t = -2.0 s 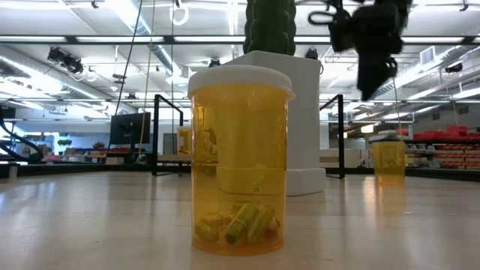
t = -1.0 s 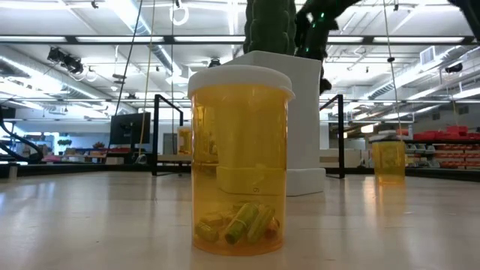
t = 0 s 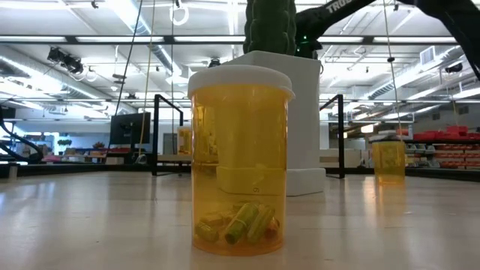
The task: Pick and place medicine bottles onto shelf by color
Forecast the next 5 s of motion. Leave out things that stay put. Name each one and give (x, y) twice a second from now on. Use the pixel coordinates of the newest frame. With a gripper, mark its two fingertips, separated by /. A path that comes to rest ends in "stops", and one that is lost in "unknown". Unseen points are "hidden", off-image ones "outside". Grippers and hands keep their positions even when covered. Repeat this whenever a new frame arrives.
robot's right gripper: (302, 134)/(302, 134) (296, 138)/(303, 140) (298, 146)/(308, 148) (298, 151)/(308, 153) (292, 151)/(301, 152) (293, 151)/(299, 152) (295, 151)/(296, 151) (291, 144)/(293, 145) (287, 148)/(292, 150) (292, 154)/(294, 154) (274, 124)/(274, 124)

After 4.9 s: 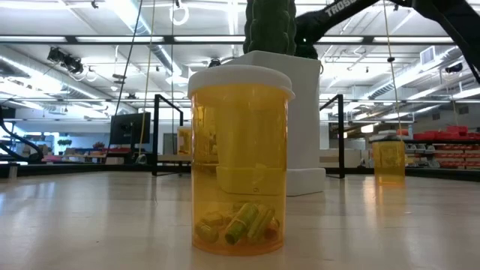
robot's right gripper: (275, 128)/(275, 128) (289, 146)/(292, 148) (290, 155)/(292, 155) (288, 155)/(288, 155) (269, 122)/(269, 122) (244, 17)/(244, 17) outside outside outside outside outside

